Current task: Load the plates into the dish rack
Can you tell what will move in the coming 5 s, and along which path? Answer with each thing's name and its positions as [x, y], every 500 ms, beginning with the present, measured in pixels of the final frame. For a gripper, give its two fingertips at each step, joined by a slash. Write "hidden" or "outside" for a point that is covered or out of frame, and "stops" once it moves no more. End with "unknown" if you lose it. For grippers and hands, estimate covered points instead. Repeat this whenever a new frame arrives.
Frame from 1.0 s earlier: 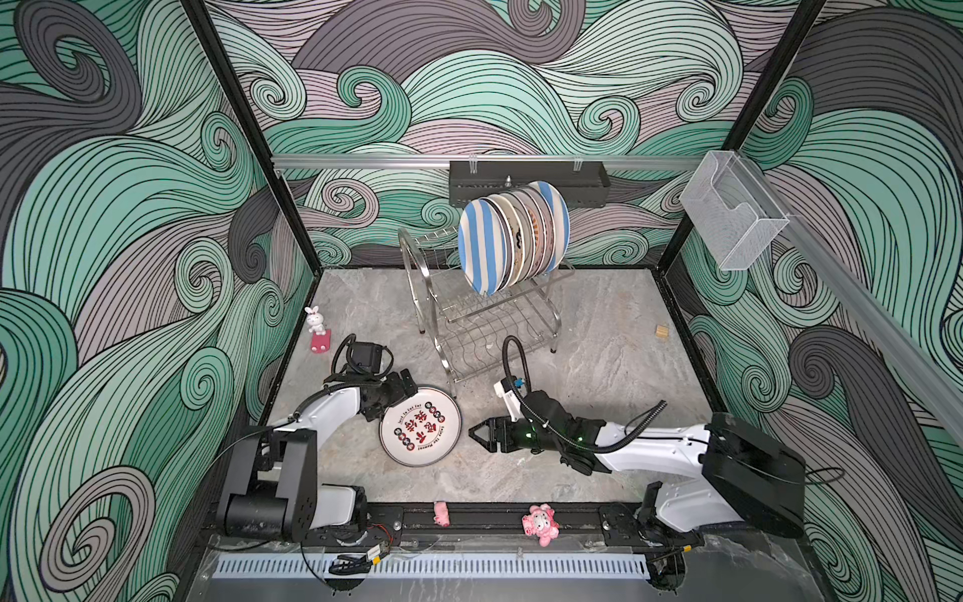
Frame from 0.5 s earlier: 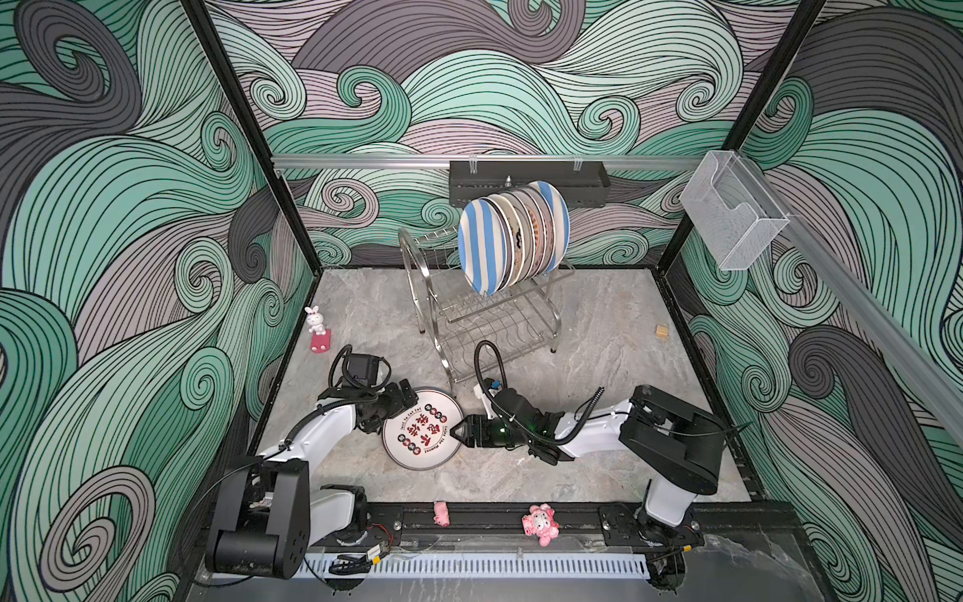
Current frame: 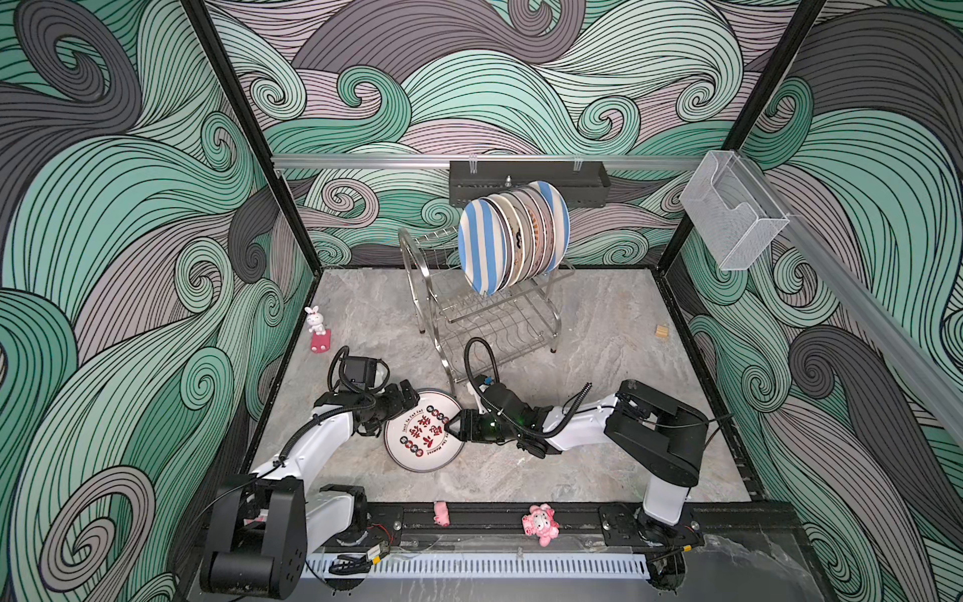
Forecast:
white plate with red characters: [424, 429] [443, 424] [461, 420] [480, 415] [489, 340] [499, 265] [470, 235] [456, 236] [456, 231] [457, 234] [461, 241]
robot's left gripper: [389, 416]/[419, 397] [389, 415]/[419, 397] [395, 399]/[424, 382] [390, 365]/[423, 358] [390, 369]/[423, 362] [388, 368]/[421, 362] stops
robot's right gripper: [445, 428]/[460, 430] [452, 432]/[455, 432] [461, 428]/[463, 428] [512, 409]/[514, 408] [555, 352]/[558, 352] [536, 266]/[539, 265] [494, 235]/[497, 234] [480, 236]/[483, 235] [481, 233]/[484, 232] [480, 238]/[482, 237] [479, 247]/[482, 246]

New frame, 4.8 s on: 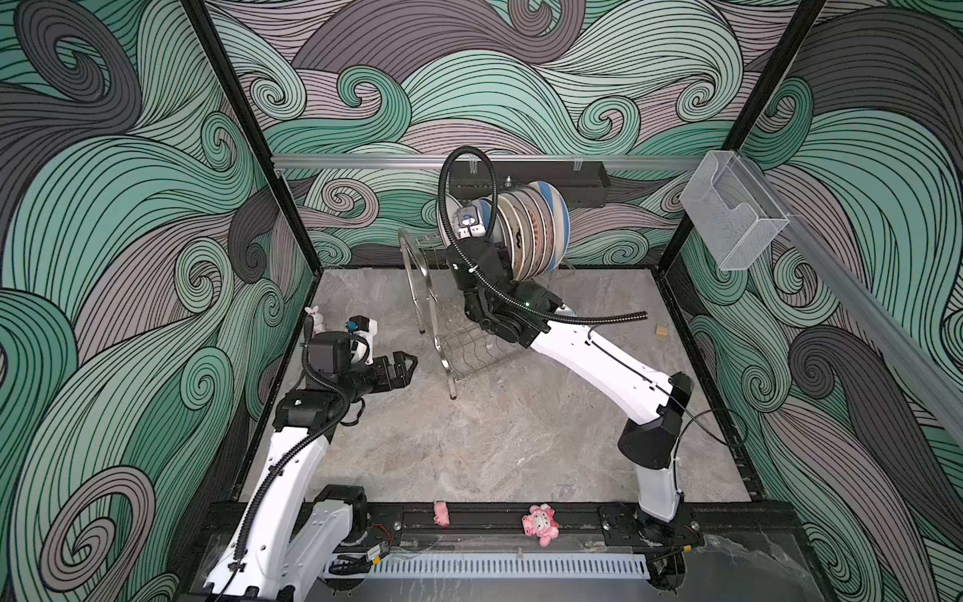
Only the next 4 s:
robot's left gripper: [382, 365]/[416, 360] [382, 365]/[416, 360] [382, 365]/[416, 360] [374, 367]/[410, 360] [354, 368]/[394, 359] [319, 385]/[359, 368] [321, 379]/[359, 365] [339, 355]/[376, 348] [354, 348]/[388, 345]
robot's right gripper: [480, 242]/[483, 241] [475, 250]/[483, 248] [465, 255]/[484, 250] [486, 241]/[521, 229] [616, 285]/[663, 280] [618, 350]/[663, 355] [618, 352]/[657, 361] [601, 345]/[638, 348] [601, 344]/[638, 347]

